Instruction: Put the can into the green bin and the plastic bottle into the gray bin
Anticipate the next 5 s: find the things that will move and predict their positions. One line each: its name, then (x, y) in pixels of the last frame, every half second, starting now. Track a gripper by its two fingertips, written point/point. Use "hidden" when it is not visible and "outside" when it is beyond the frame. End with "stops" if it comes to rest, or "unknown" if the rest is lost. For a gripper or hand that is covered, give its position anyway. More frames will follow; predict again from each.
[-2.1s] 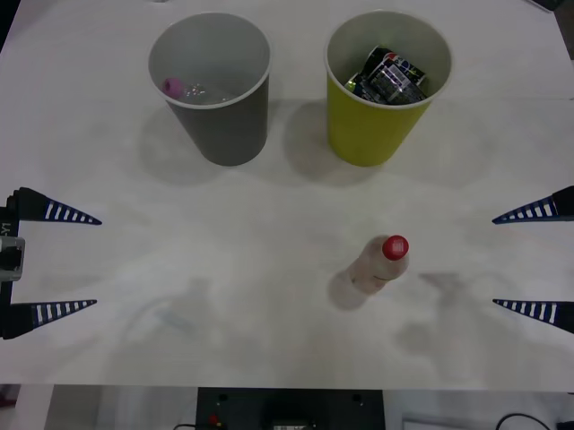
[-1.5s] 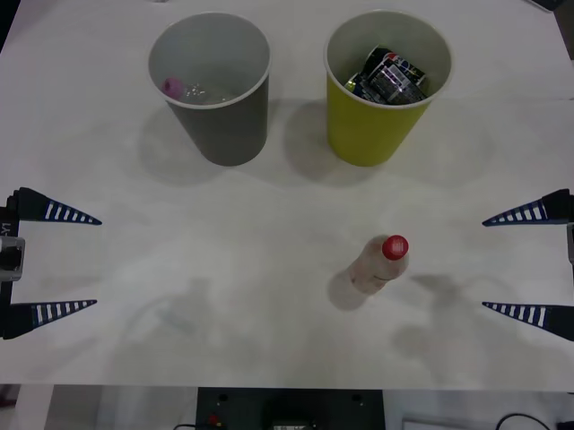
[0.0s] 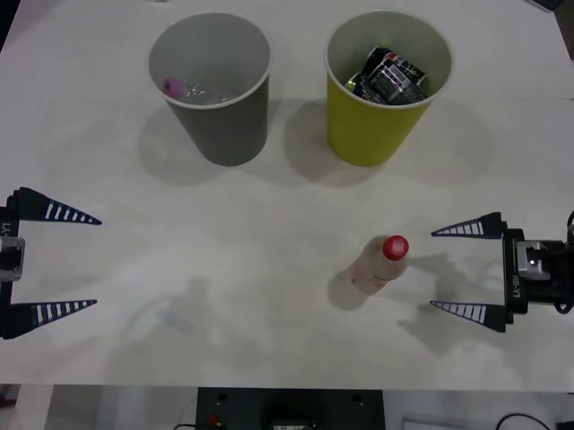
red-capped plastic bottle: (378, 265) (378, 265) (378, 265) (378, 266) (379, 268) (379, 261) (376, 248) (372, 236) (360, 210) (349, 183) (328, 134)
robot's right gripper: (433, 300)/(433, 238) (398, 302)/(402, 242) (371, 300)/(378, 242) (360, 298)/(368, 242) (362, 277)/(364, 262) (359, 273)/(360, 260) (366, 263)/(367, 249) (359, 247)/(361, 234) (351, 231)/(355, 218) (333, 204)/(339, 191) (312, 155)/(319, 144)

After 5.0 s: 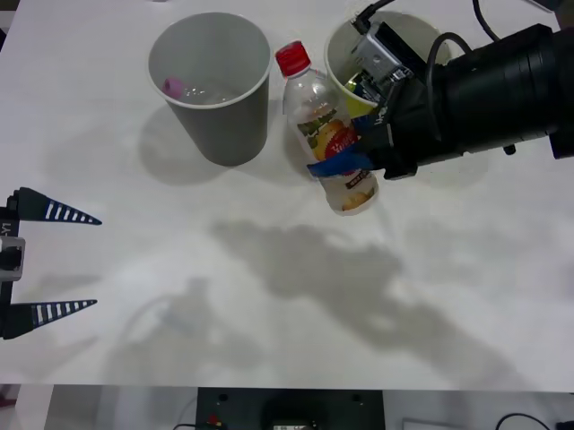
red-capped plastic bottle: (328, 134) (291, 77) (238, 27) (221, 22) (205, 17) (213, 35) (225, 56) stops
robot's right gripper: (312, 155)/(319, 144) (276, 97)/(284, 88) (224, 45)/(235, 38) (191, 27)/(202, 20) (183, 23)/(201, 11) (170, 34)/(217, 1) (199, 32)/(243, 1) (263, 33)/outside (331, 75)/(356, 30) (406, 152)/(414, 90) (464, 211)/(462, 139)

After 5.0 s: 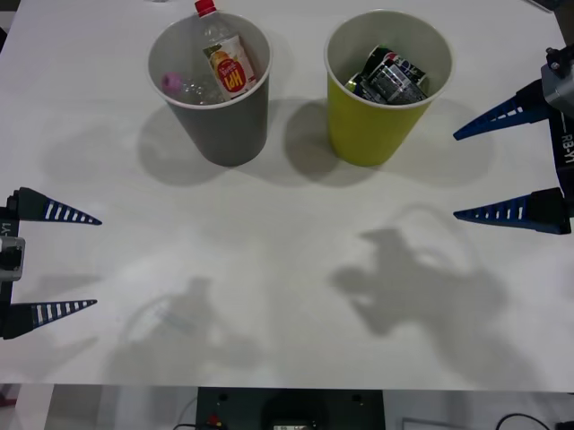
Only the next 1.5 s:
robot's right gripper: (464, 211)/(462, 139) (517, 263)/(507, 186) (533, 295)/(521, 216) (530, 304)/(518, 228)

